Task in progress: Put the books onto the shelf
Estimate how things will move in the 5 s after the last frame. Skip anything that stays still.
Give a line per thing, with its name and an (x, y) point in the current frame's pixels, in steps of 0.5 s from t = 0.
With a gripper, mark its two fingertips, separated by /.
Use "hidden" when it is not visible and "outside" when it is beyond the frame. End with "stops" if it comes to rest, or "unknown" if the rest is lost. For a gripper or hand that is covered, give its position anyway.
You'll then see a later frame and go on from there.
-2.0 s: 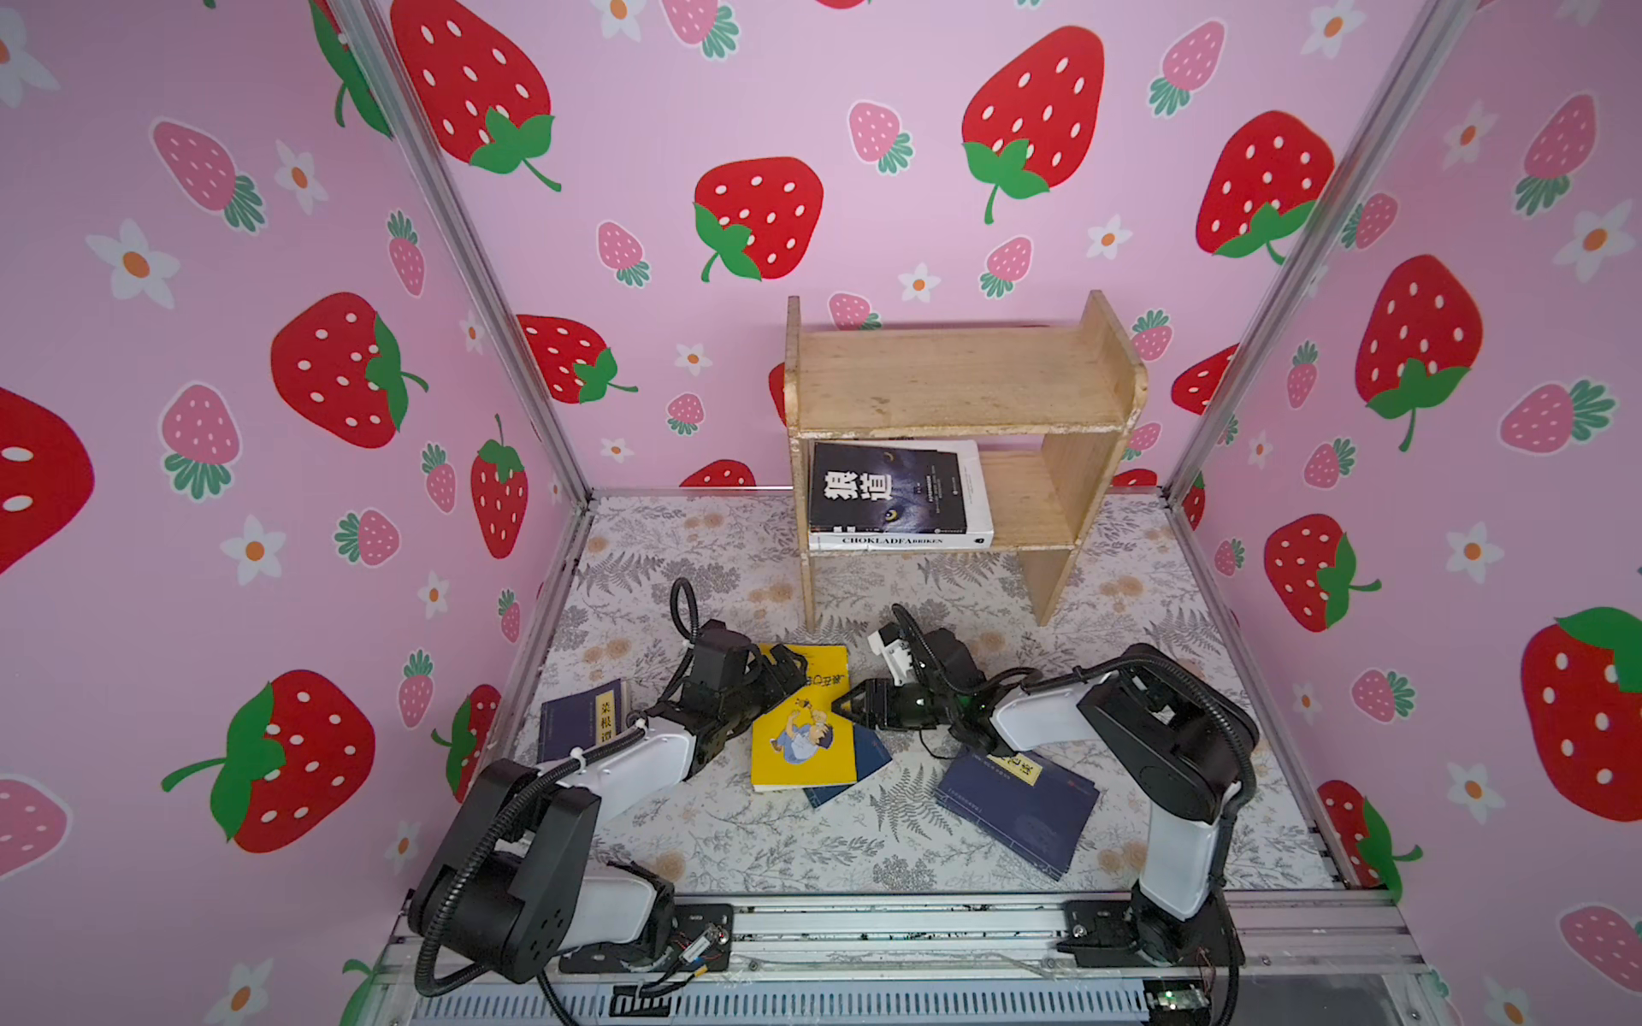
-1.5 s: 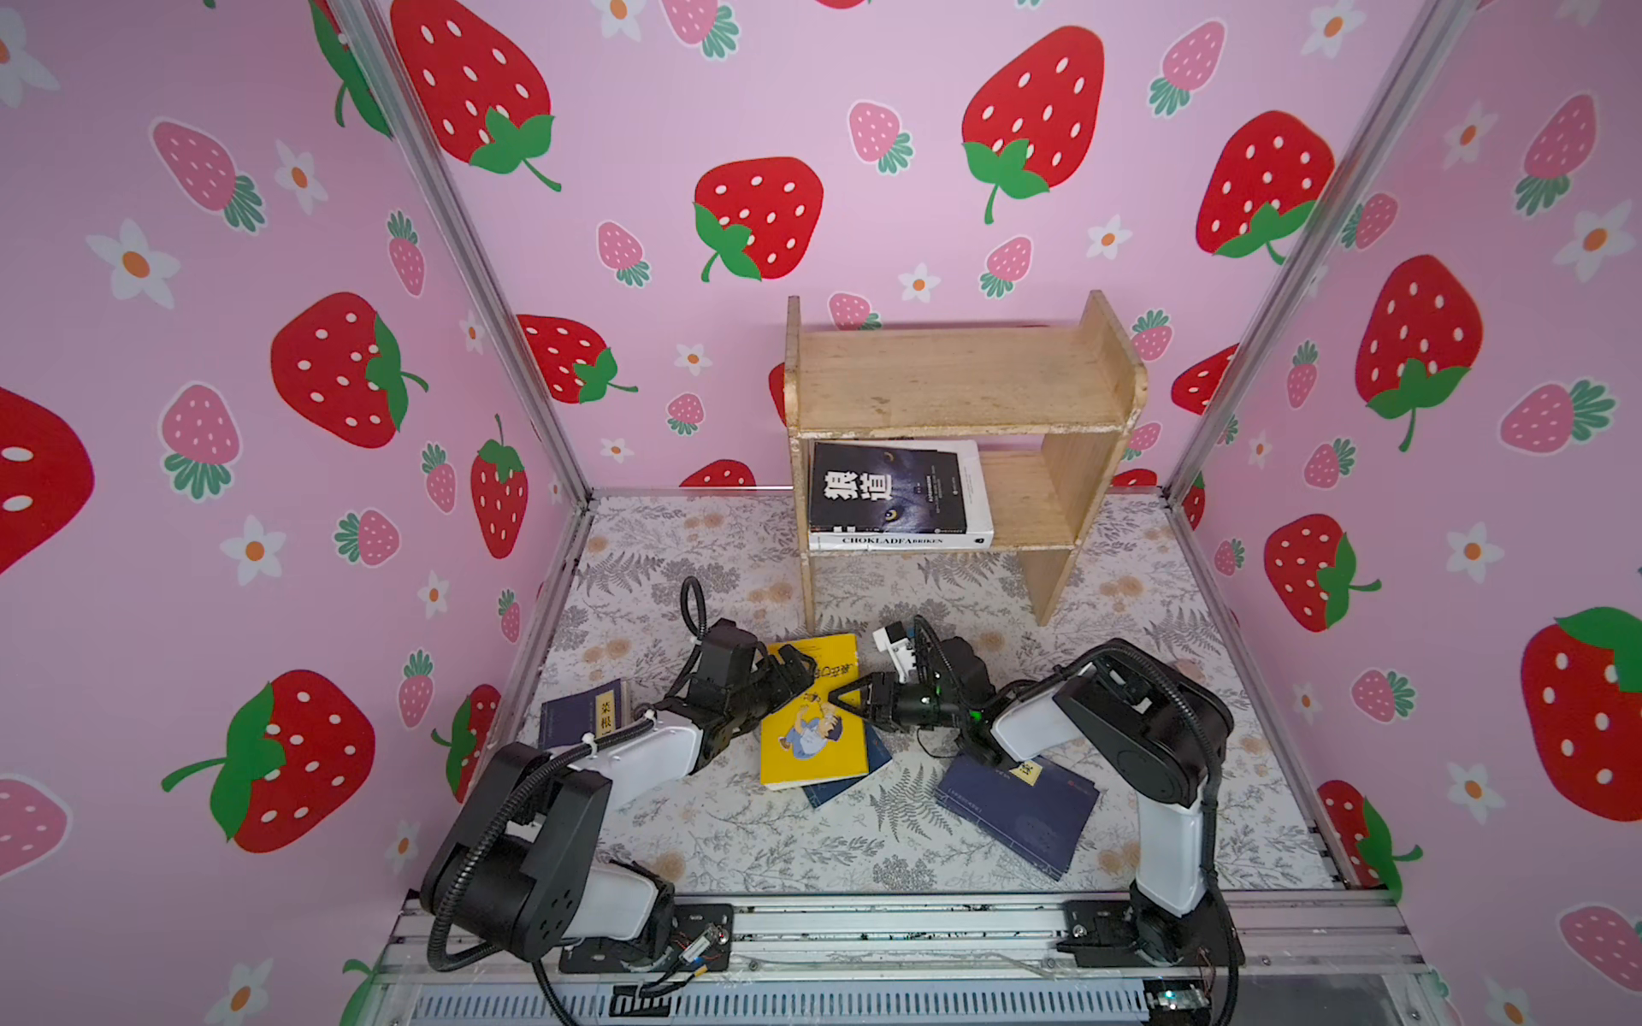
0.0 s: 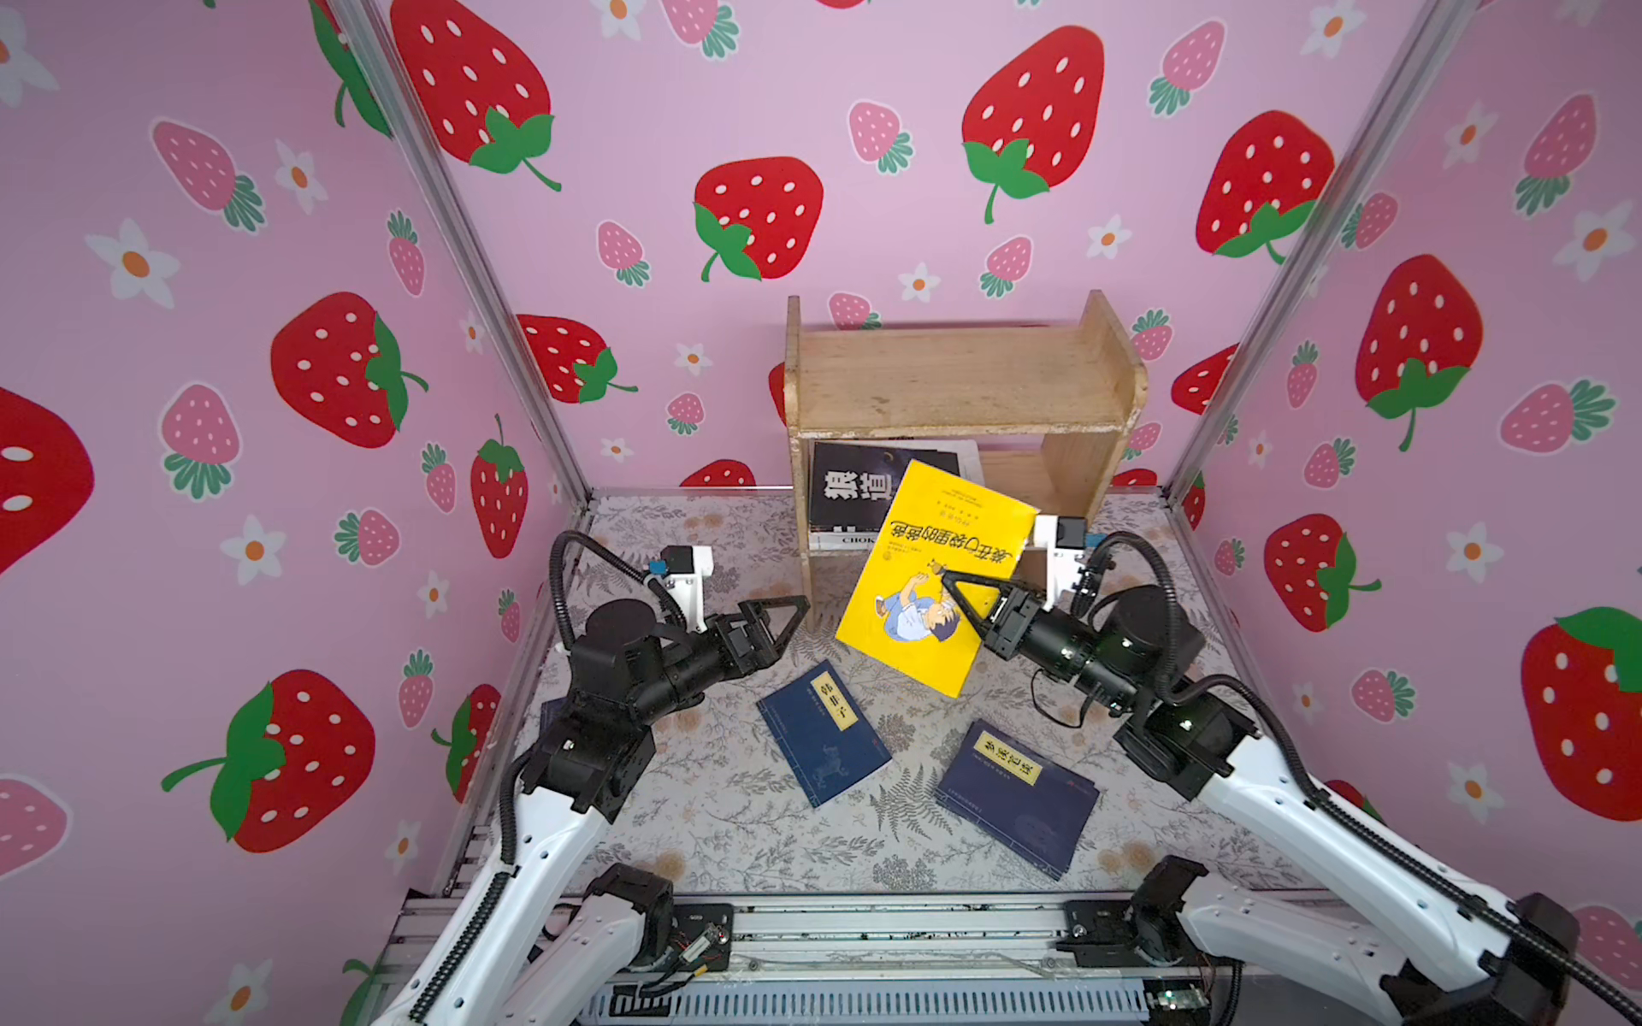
yellow book: (934, 577) (965, 494) (991, 465) (1009, 456) (972, 451) (942, 446) (947, 495) (945, 508) (943, 548) (943, 566) (931, 526)
robot's left gripper: (768, 615)/(805, 602) (872, 564)/(902, 564) (891, 528)/(921, 522) (945, 487)/(954, 484) (921, 470)/(925, 468) (880, 456)/(882, 454) (883, 497)/(884, 495) (883, 511)/(884, 509) (874, 511)/(889, 501) (704, 501)/(759, 485) (705, 569)/(758, 550)
robot's right gripper: (947, 576)/(949, 576) (966, 498)/(966, 500) (1011, 472)/(1010, 474) (1031, 469)/(1027, 470) (1043, 478)/(1029, 487) (1049, 521)/(1072, 509) (1018, 555)/(1026, 536) (1023, 565)/(1018, 560) (1012, 591)/(1010, 591) (1004, 605)/(1002, 608) (984, 551)/(984, 553)

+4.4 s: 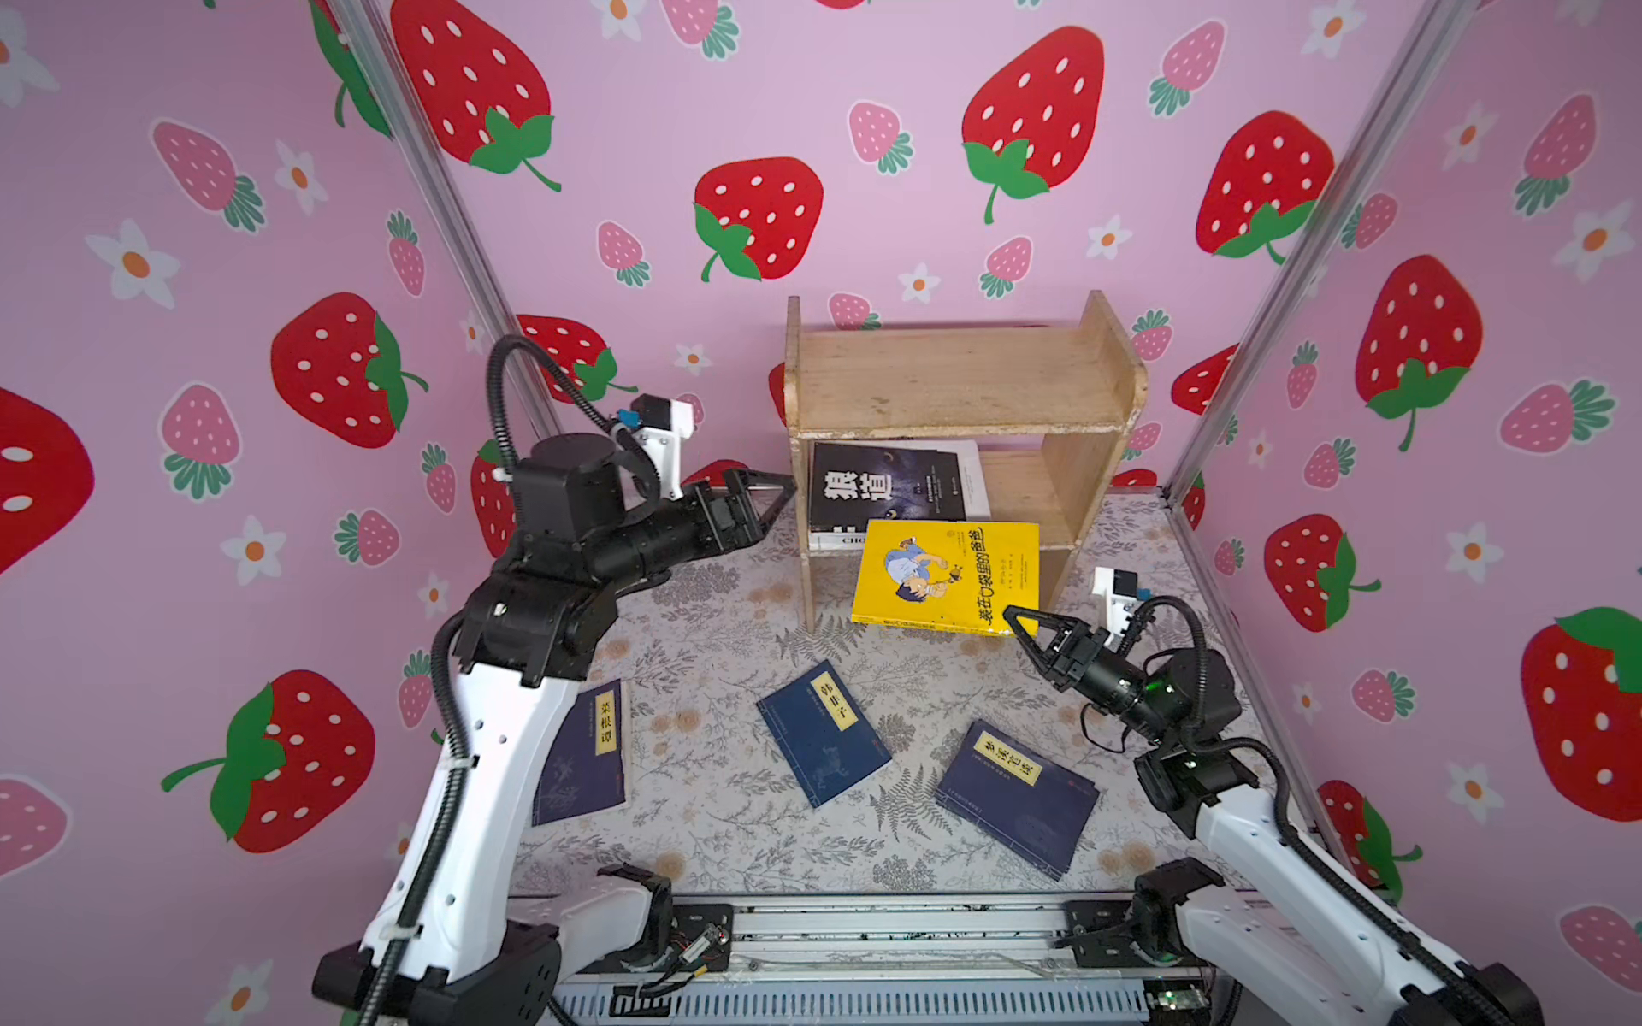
yellow book: (947, 575) (929, 534) (939, 495) (921, 485) (903, 475) stops
robot's left gripper: (745, 499)/(794, 485) (699, 552)/(752, 534) (712, 558)/(762, 541) (724, 557)/(771, 536) (727, 561)/(772, 539) (727, 564)/(772, 542) (729, 566)/(772, 543) stops
robot's right gripper: (1006, 610)/(1005, 613) (988, 561)/(986, 564) (993, 531)/(992, 533) (960, 496)/(960, 499) (936, 486)/(937, 488) (935, 486)/(936, 489) (936, 485)/(937, 488) (941, 485)/(942, 488) (938, 487)/(940, 492) (936, 477)/(954, 494) (932, 494)/(964, 509)

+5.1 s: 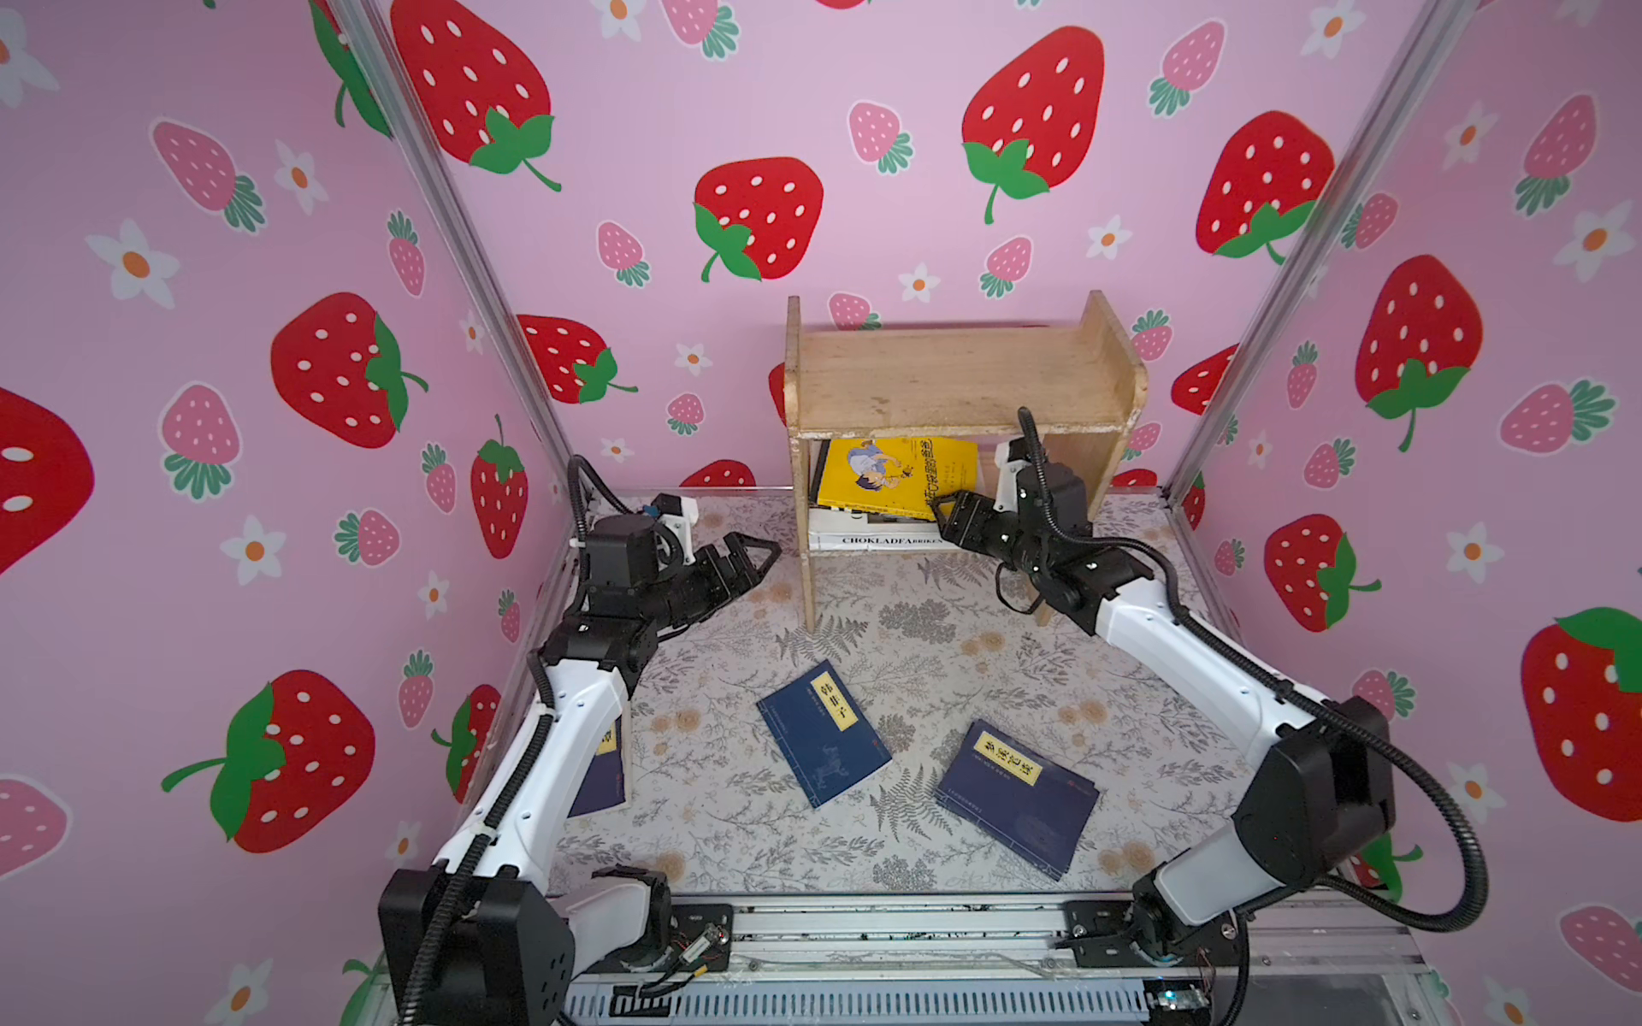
robot's left gripper: (740, 576)/(777, 549) (743, 577)/(780, 549) (744, 576)/(780, 549) (748, 575)/(783, 549) (752, 571)/(786, 544) (755, 570)/(787, 542) (755, 570)/(787, 542) (755, 570)/(787, 542) (752, 559)/(788, 534) (765, 515)/(814, 507) (783, 516)/(831, 512)
robot's right gripper: (933, 495)/(965, 508) (932, 492)/(962, 502) (926, 486)/(957, 497) (931, 484)/(966, 498) (931, 485)/(956, 497) (939, 485)/(949, 494) (936, 495)/(940, 498) (937, 494)/(940, 496) (935, 474)/(955, 492) (914, 470)/(942, 489) (917, 470)/(937, 488)

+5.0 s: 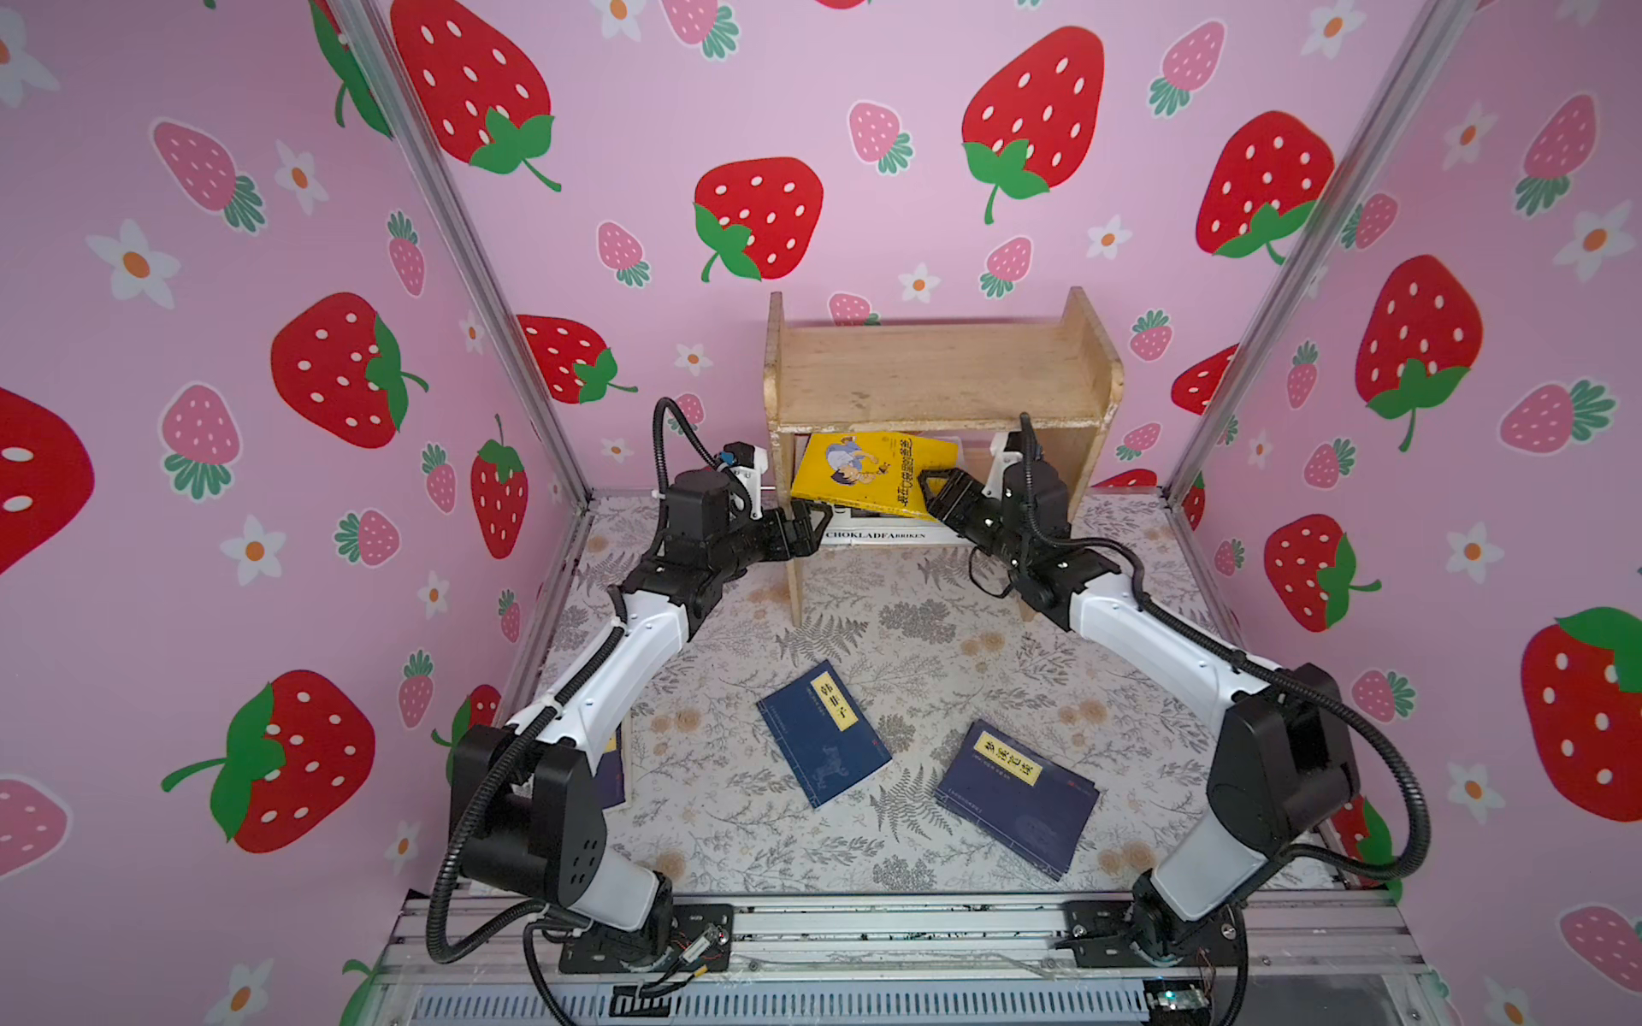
wooden shelf: (936, 446) (922, 446) (912, 446) (911, 446) (910, 446) (908, 445) stops
robot's left gripper: (783, 516)/(831, 512) (770, 513)/(820, 507) (771, 533)/(807, 504) (808, 539)/(828, 498) (814, 529)/(824, 486) (824, 509)/(828, 467) (821, 503)/(824, 463) (820, 499)/(823, 467) (828, 488)/(829, 471) (831, 489)/(832, 476) (836, 494)/(838, 482)
robot's right gripper: (917, 470)/(937, 488) (924, 472)/(930, 484) (910, 478)/(916, 489) (908, 467)/(914, 479) (905, 467)/(911, 479) (903, 468)/(909, 479) (901, 467)/(906, 479) (897, 467)/(902, 479) (888, 477)/(893, 489) (892, 481)/(897, 495) (899, 481)/(905, 494)

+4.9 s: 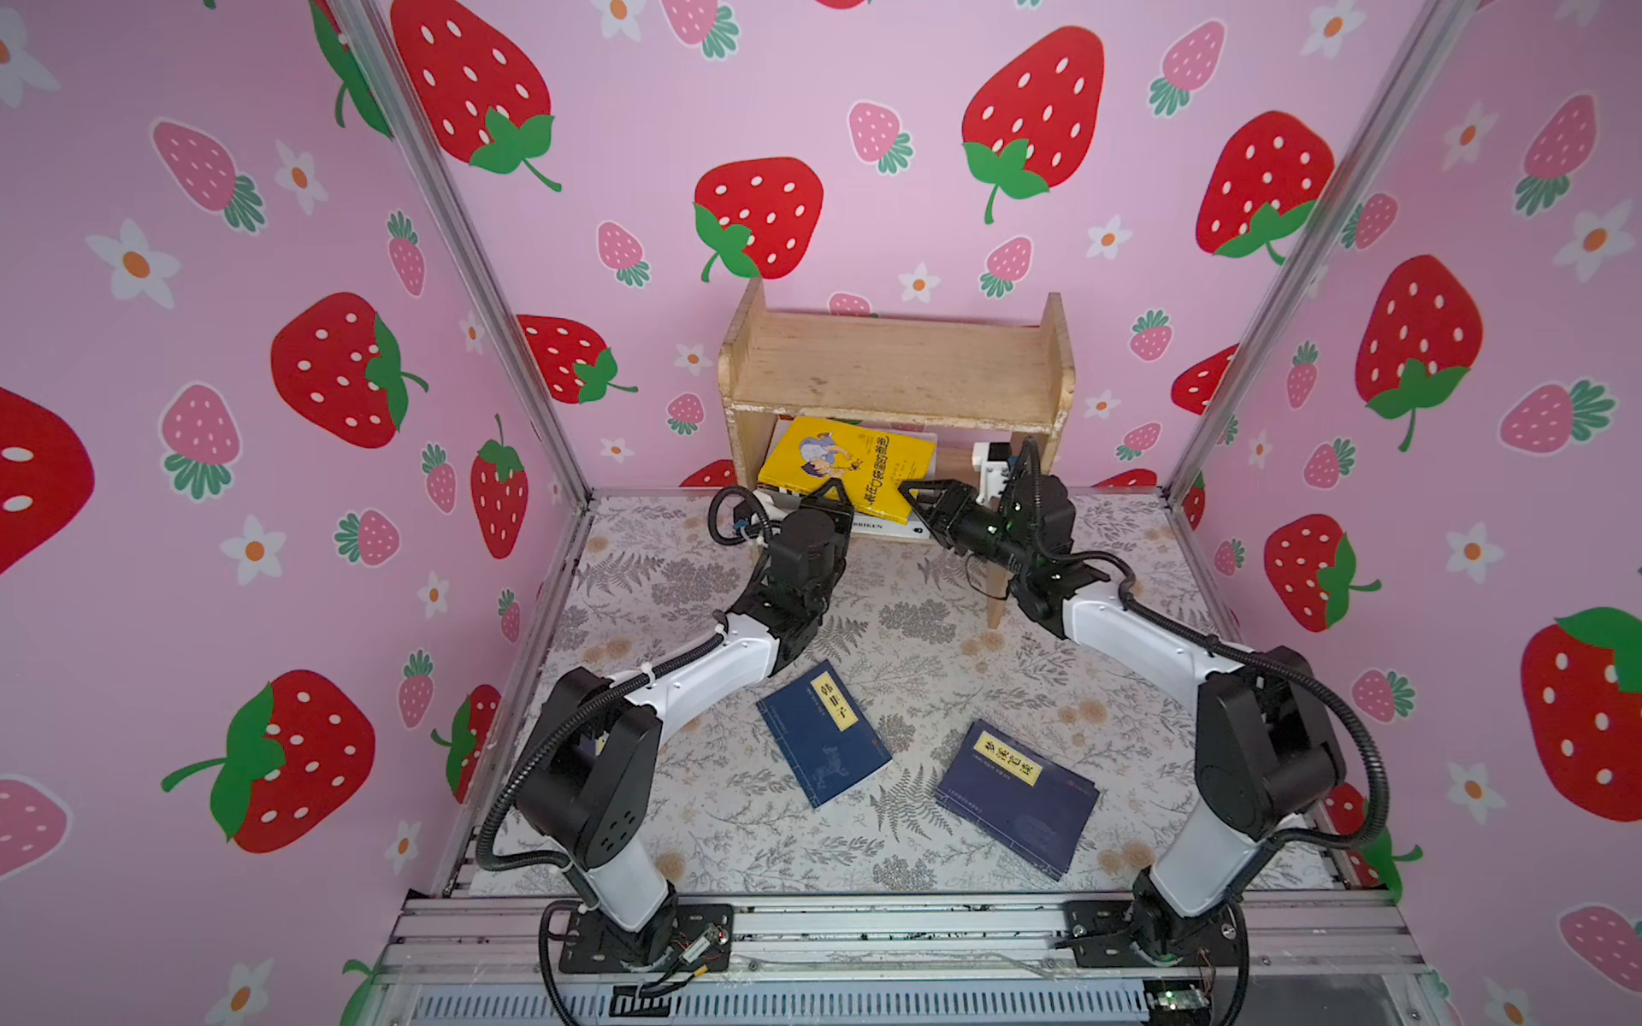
robot's left gripper: (837, 493)/(839, 481) (832, 495)/(835, 482) (842, 494)/(844, 481) (840, 510)/(853, 467) (806, 528)/(833, 474) (810, 533)/(855, 496) (730, 528)/(780, 495) (725, 529)/(775, 503) (780, 539)/(821, 511) (804, 522)/(842, 491) (813, 513)/(847, 480)
robot's right gripper: (900, 480)/(906, 493) (895, 475)/(905, 491) (897, 476)/(913, 489) (899, 466)/(916, 478) (901, 460)/(918, 472) (920, 461)/(948, 473) (912, 474)/(941, 489) (897, 477)/(921, 491) stops

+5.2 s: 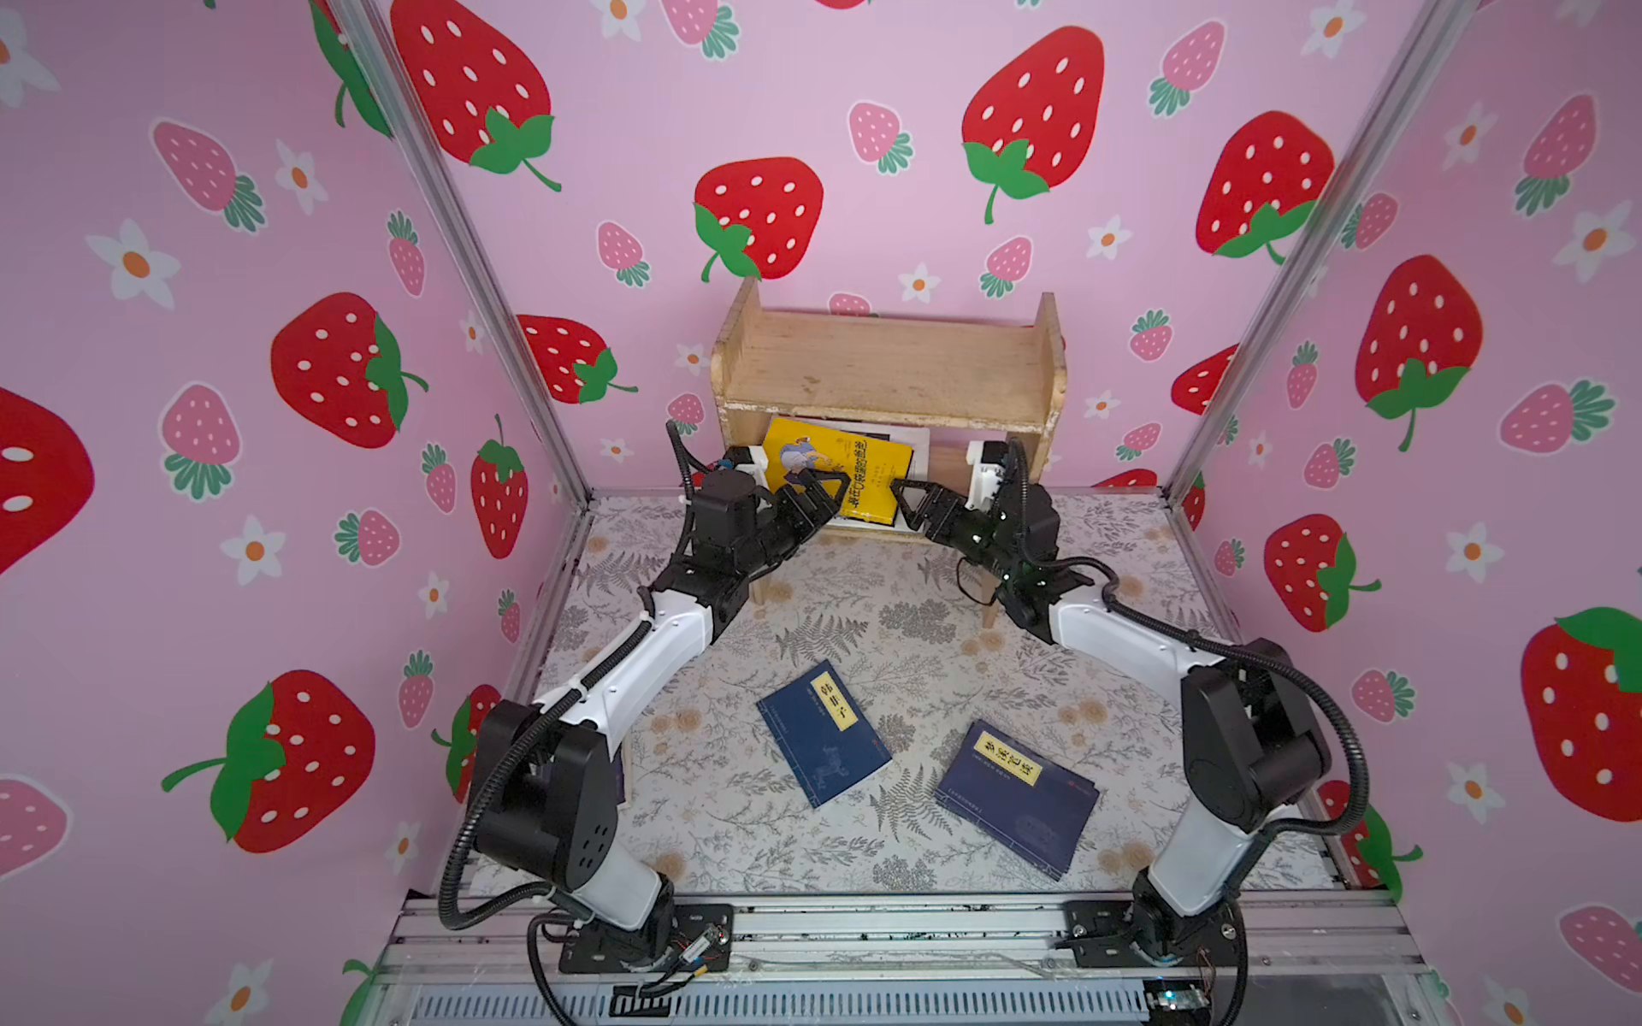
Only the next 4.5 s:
wooden shelf: (888, 441) (888, 441) (888, 441) (888, 441) (888, 441) (888, 441) (895, 436) (916, 428) stops
robot's left gripper: (814, 512)/(847, 478) (815, 512)/(847, 476) (810, 508)/(842, 469) (815, 507)/(846, 467) (829, 509)/(862, 471) (735, 510)/(786, 481) (695, 520)/(749, 494) (720, 515)/(770, 491) (745, 504)/(794, 483) (745, 494)/(796, 477)
robot's right gripper: (891, 477)/(915, 491) (891, 477)/(915, 490) (891, 477)/(915, 490) (891, 477)/(915, 490) (892, 476)/(918, 489) (911, 469)/(946, 479) (939, 466)/(977, 475) (964, 455)/(995, 465) (918, 443)/(943, 453) (915, 447)/(936, 458)

